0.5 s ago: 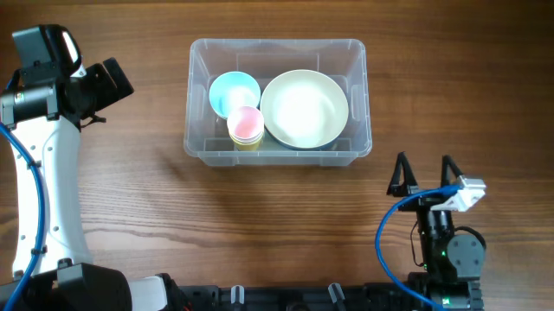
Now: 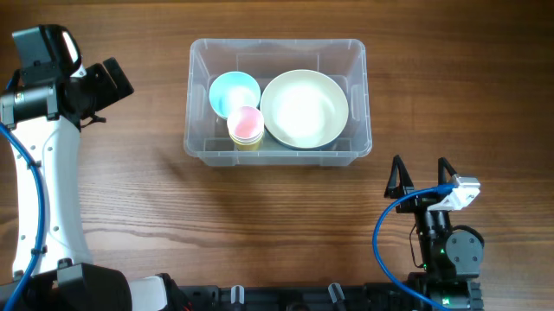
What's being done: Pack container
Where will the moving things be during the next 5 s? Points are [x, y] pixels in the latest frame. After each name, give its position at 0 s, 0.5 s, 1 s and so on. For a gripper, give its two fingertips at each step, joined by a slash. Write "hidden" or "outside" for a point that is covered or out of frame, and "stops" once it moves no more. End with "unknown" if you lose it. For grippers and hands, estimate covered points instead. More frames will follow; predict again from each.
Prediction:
robot's left gripper: [77, 102]/[122, 80] [77, 102]/[122, 80] [76, 102]/[121, 80] [38, 130]/[110, 118] outside/[81, 288] [58, 267]/[125, 266] [94, 184]/[152, 183] [140, 163]/[186, 163] [149, 169]/[192, 167] [142, 168]/[188, 167] [142, 168]/[188, 167]

